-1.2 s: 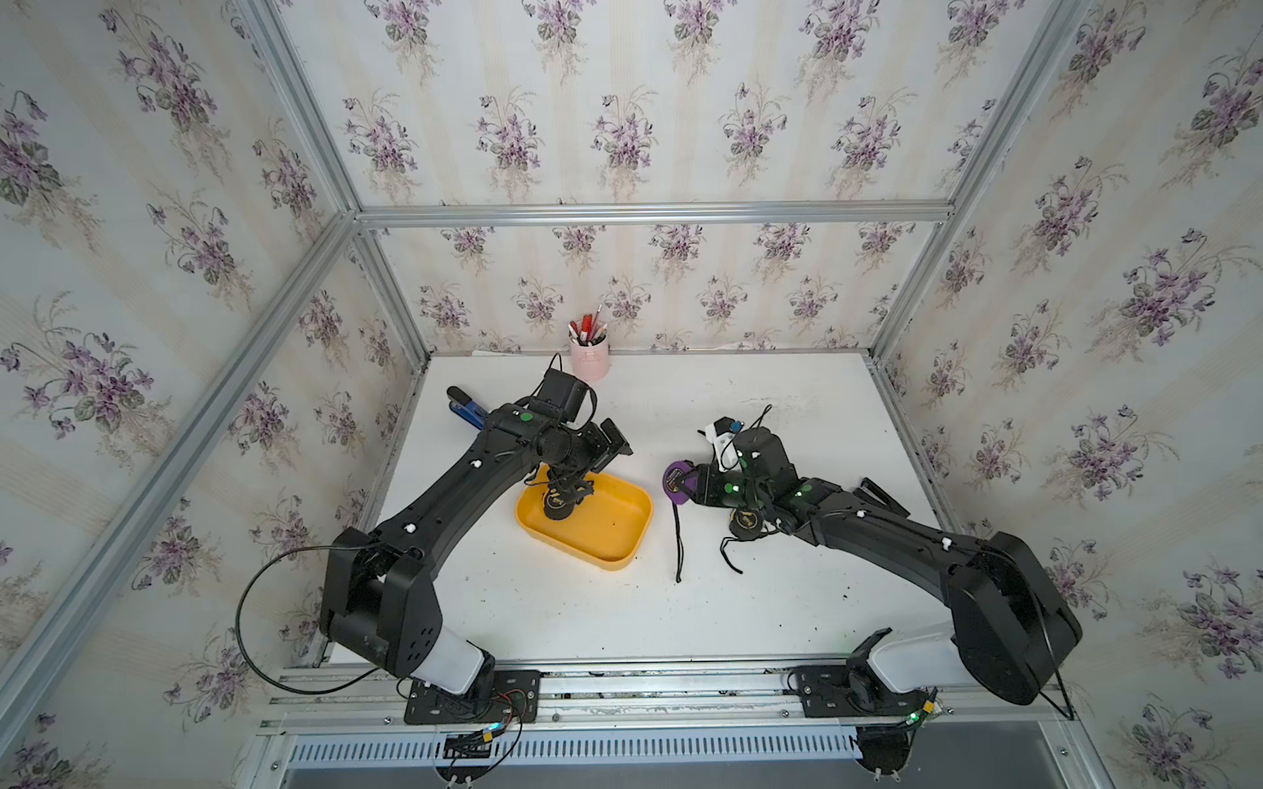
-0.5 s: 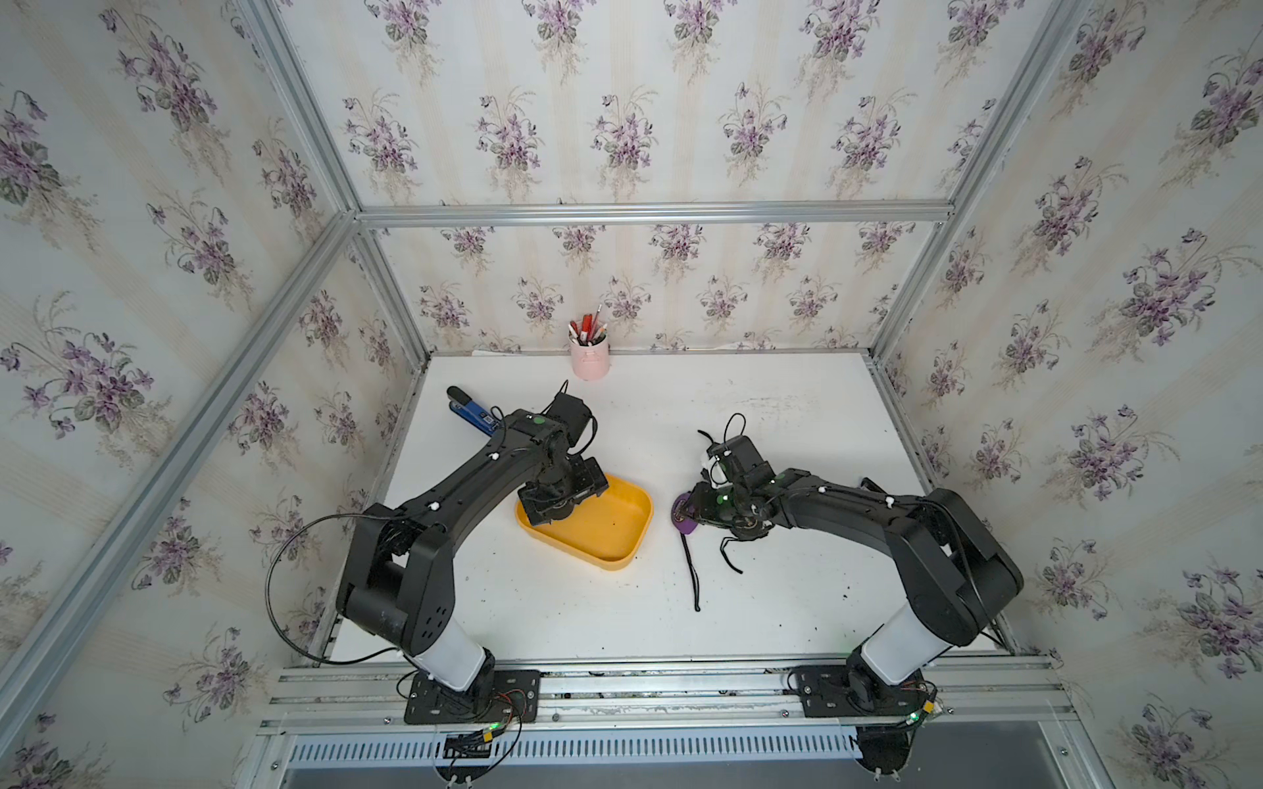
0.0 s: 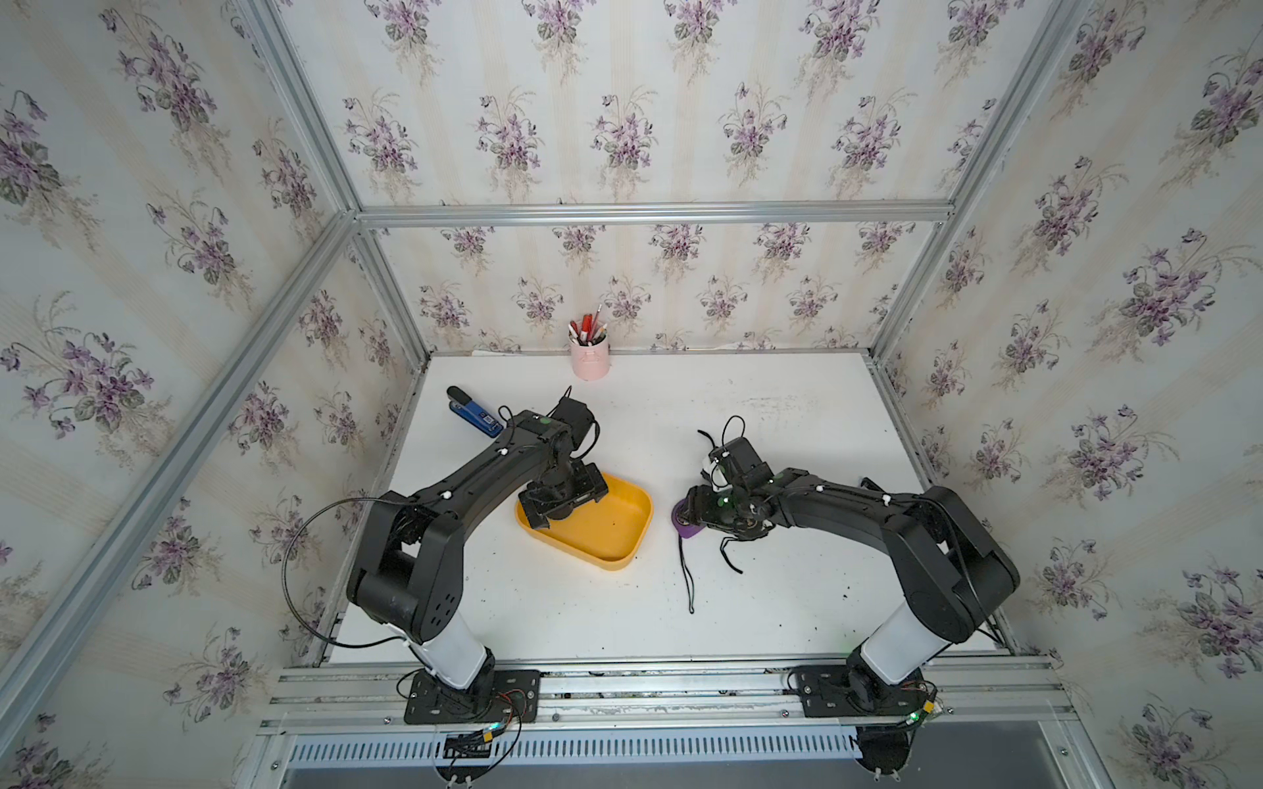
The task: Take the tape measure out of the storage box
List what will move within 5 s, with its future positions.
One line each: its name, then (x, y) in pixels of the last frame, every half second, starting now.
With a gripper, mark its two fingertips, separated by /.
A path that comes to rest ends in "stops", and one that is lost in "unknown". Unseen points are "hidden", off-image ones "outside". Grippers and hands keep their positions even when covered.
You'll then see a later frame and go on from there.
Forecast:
black and yellow tape measure: (558, 501) (558, 501) (558, 501) (558, 501) (558, 501) (564, 494) (578, 477) (592, 460) (610, 442) (622, 436) (625, 436)
robot's left gripper: (549, 523)/(596, 500) (550, 524)/(597, 502) (549, 522)/(595, 501) (544, 510)/(589, 491) (540, 512)/(583, 493) (547, 512)/(577, 498) (553, 503)/(581, 489) (575, 478)/(601, 458) (606, 451)/(627, 426) (615, 452)/(635, 425) (618, 447)/(638, 421)
robot's right gripper: (678, 515)/(704, 521) (684, 504)/(719, 512) (691, 491)/(728, 498) (691, 488)/(727, 495) (690, 487)/(726, 494) (690, 485)/(725, 492) (691, 485)/(725, 492) (667, 484)/(696, 487) (628, 474)/(653, 469) (616, 449)/(641, 444) (617, 442)/(626, 440)

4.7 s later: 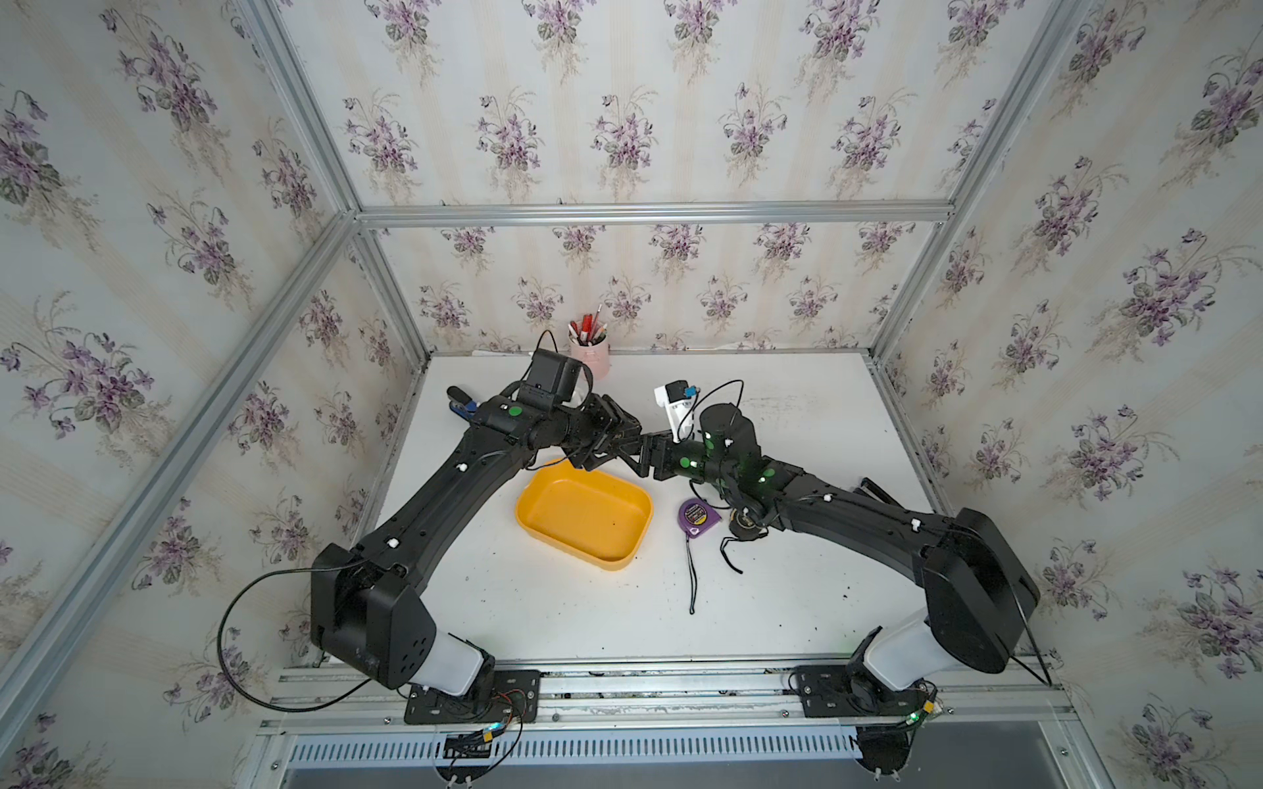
black and yellow tape measure: (624, 436) (626, 436) (716, 446) (753, 478) (768, 493) stops
yellow storage box: (584, 513) (584, 513) (584, 513) (584, 513) (584, 513) (584, 513) (584, 513) (584, 513) (575, 503) (567, 495) (559, 495)
robot's left gripper: (618, 450)/(637, 423) (614, 454)/(645, 412) (603, 458)/(636, 419) (589, 473)/(626, 438) (583, 477)/(621, 443) (577, 478)/(617, 447) (550, 454)/(596, 432) (480, 434)/(531, 434) (473, 439)/(523, 441) (474, 461)/(523, 461) (478, 456)/(526, 457)
robot's right gripper: (613, 445)/(635, 441) (620, 444)/(631, 442) (709, 453)/(723, 455) (756, 488)/(771, 495) (756, 490)/(769, 499) (750, 488)/(777, 507) (763, 462)/(804, 489) (787, 417)/(836, 427) (799, 431)/(849, 439) (806, 455)/(855, 462) (805, 448)/(855, 455)

